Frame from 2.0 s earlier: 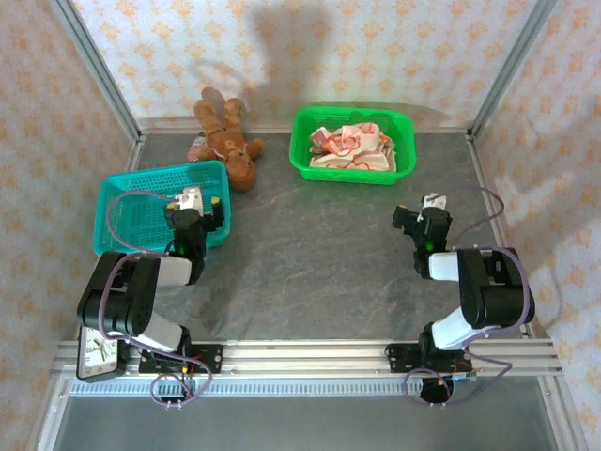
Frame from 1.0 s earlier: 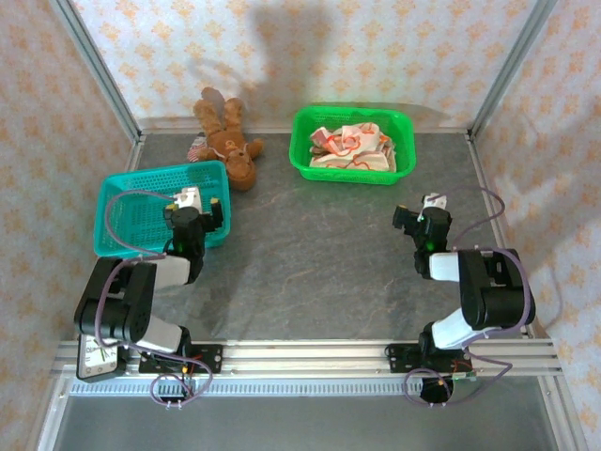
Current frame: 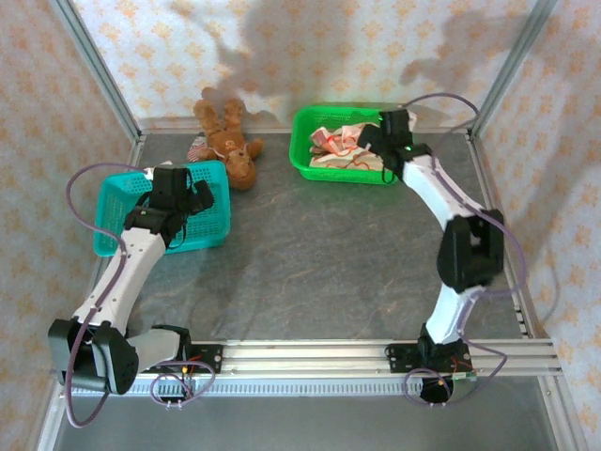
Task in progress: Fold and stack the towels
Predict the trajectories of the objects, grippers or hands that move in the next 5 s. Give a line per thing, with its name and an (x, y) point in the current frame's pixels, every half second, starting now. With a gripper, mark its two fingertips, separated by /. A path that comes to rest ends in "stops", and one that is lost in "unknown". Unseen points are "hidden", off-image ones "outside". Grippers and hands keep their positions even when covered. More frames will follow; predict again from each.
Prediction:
orange and white lion towel: (353, 145) (352, 146) (352, 148) (354, 148) (355, 149) (357, 148) (376, 133) (360, 133) (352, 217) (327, 238) (326, 238)
robot's left gripper: (166, 206)/(200, 191) (169, 211)/(204, 198) (172, 213)/(206, 199) (174, 213)/(208, 199) (174, 213)/(208, 200) (173, 213)/(207, 199) (173, 207)/(207, 194) (174, 196)/(207, 181) (174, 193)/(207, 178) (185, 205)/(219, 193) (238, 237)/(272, 231)
robot's right gripper: (369, 137)/(400, 150) (344, 146)/(367, 152) (356, 162)/(357, 162) (358, 146)/(370, 149) (361, 149)/(369, 151) (367, 143)/(367, 143) (385, 81)/(385, 81) (385, 75)/(385, 75) (338, 163)/(339, 163) (308, 192)/(323, 194) (351, 226)/(362, 227)

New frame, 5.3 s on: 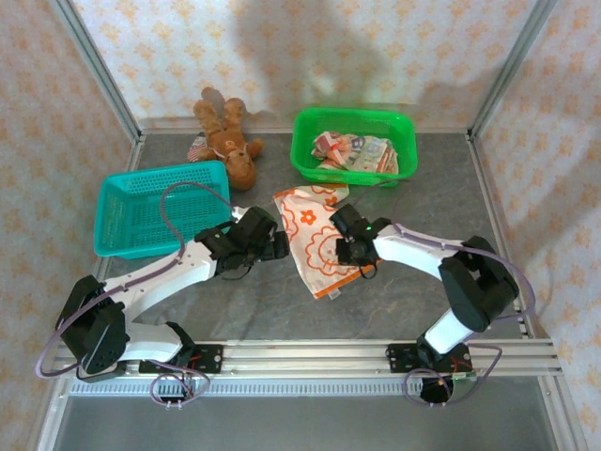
orange and white lion towel: (325, 238) (310, 235) (300, 233) (300, 233) (300, 232) (302, 218) (304, 187) (301, 163) (300, 158) (297, 166) (298, 190)
robot's left gripper: (247, 248)/(281, 243) (233, 252)/(267, 245) (242, 267)/(260, 263) (251, 275)/(262, 274) (254, 276)/(259, 276) (265, 259)/(265, 259) (266, 155)/(266, 155) (262, 107)/(262, 107) (255, 102)/(255, 102) (255, 149)/(255, 149) (247, 161)/(247, 161)
robot's right gripper: (345, 257)/(353, 257) (285, 255)/(293, 254) (321, 252)/(334, 252) (336, 275)/(348, 275) (334, 277)/(343, 277) (334, 257)/(334, 257) (340, 157)/(341, 157) (342, 107)/(342, 107) (341, 90)/(342, 90) (360, 135)/(360, 135) (363, 163)/(363, 163)

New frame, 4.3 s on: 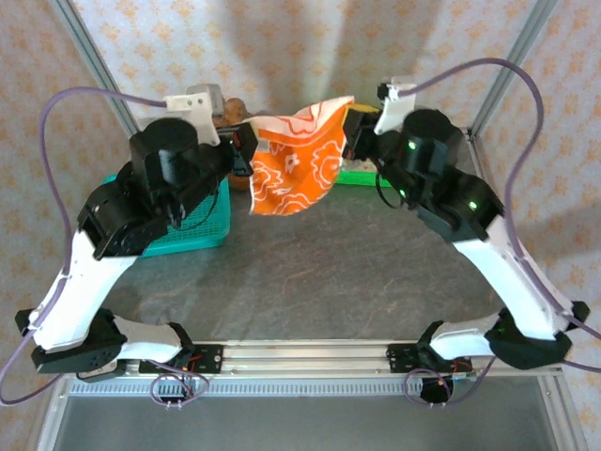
orange and white lion towel: (297, 156) (298, 180) (299, 204) (300, 228) (300, 241) (300, 247) (299, 253) (299, 254) stops
robot's left gripper: (251, 124)/(251, 124) (255, 172)/(255, 172) (258, 163)/(258, 163) (267, 172)/(267, 172) (260, 214)/(260, 214) (264, 248)/(264, 248) (262, 254)/(262, 254) (265, 270)/(265, 270) (260, 287)/(260, 287) (251, 293)/(268, 288) (266, 255)/(267, 254)
robot's right gripper: (350, 108)/(350, 108) (365, 167)/(365, 167) (346, 156)/(346, 157) (335, 159)/(336, 159) (334, 203)/(334, 203) (342, 240)/(342, 240) (341, 249)/(341, 249) (344, 258)/(344, 258) (342, 279)/(342, 279) (338, 284)/(353, 284) (331, 252)/(332, 251)

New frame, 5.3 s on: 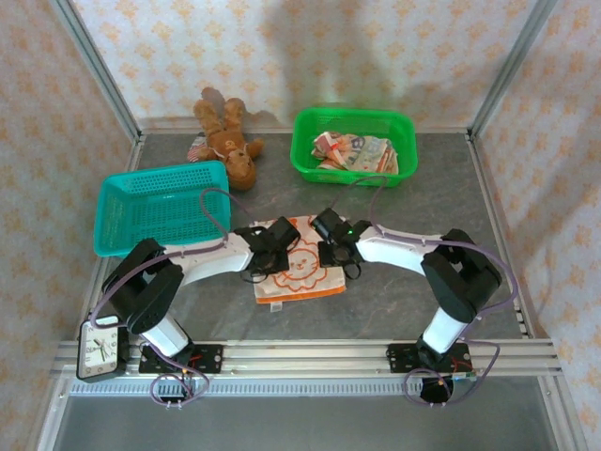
orange and white lion towel: (298, 258) (310, 268) (310, 268) (310, 268) (310, 267) (311, 266) (311, 265) (311, 257) (311, 260) (311, 266) (311, 266)
robot's left gripper: (274, 264)/(274, 264) (291, 284)/(291, 284) (284, 229)/(284, 229) (271, 236)/(271, 236) (265, 226)/(267, 225) (266, 230)/(272, 229) (271, 228)/(271, 228) (270, 211)/(270, 211) (264, 231)/(264, 231) (257, 251)/(275, 250) (258, 253)/(269, 251)
robot's right gripper: (332, 257)/(332, 256) (354, 278)/(355, 278) (344, 231)/(344, 231) (348, 233)/(348, 233) (350, 220)/(356, 221) (349, 228)/(355, 229) (351, 227)/(351, 227) (351, 210)/(352, 210) (353, 229)/(353, 229) (347, 247)/(362, 247) (350, 248)/(359, 250)

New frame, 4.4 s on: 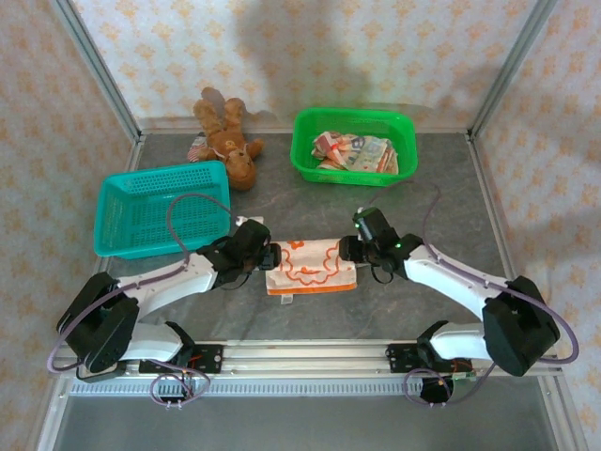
orange and white lion towel: (311, 266) (311, 266) (311, 266) (311, 266) (311, 271) (311, 275) (311, 278) (311, 282) (310, 288) (309, 288) (304, 281)
robot's left gripper: (259, 252)/(275, 252) (258, 249)/(270, 247) (262, 259)/(269, 258) (266, 261)/(266, 261) (268, 255)/(268, 255) (266, 280)/(266, 280) (267, 291)/(267, 291) (267, 275)/(267, 275) (251, 302)/(267, 297) (258, 293)/(273, 289) (266, 292)/(267, 292)
robot's right gripper: (345, 247)/(359, 247) (350, 244)/(360, 247) (351, 258)/(358, 260) (352, 261)/(352, 261) (356, 256)/(356, 256) (358, 272)/(358, 272) (360, 285)/(360, 285) (357, 275)/(358, 275) (354, 295)/(359, 296) (350, 273)/(363, 274) (350, 266)/(369, 269)

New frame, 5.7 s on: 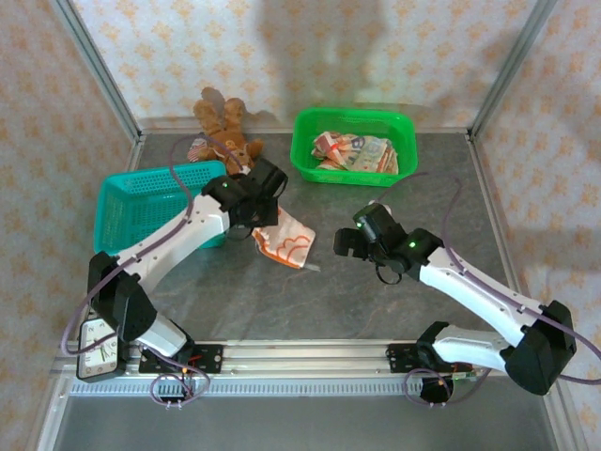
orange and white lion towel: (284, 236) (232, 209) (212, 201) (208, 206) (204, 207) (192, 217) (188, 220) stops
robot's left gripper: (261, 216)/(262, 216) (222, 186)/(222, 186) (178, 182)/(179, 182) (168, 196)/(169, 196) (166, 204)/(166, 204) (161, 205)/(161, 205) (155, 207)/(156, 207) (150, 211)/(152, 211) (137, 206)/(166, 207) (174, 201)/(210, 192) (195, 213)/(230, 201)
robot's right gripper: (342, 241)/(377, 245) (340, 239)/(375, 243) (335, 235)/(370, 238) (334, 235)/(368, 237) (334, 234)/(368, 236) (334, 234)/(369, 236) (335, 234)/(369, 237) (334, 235)/(368, 237) (338, 222)/(371, 227) (355, 151)/(385, 161) (353, 140)/(372, 149)

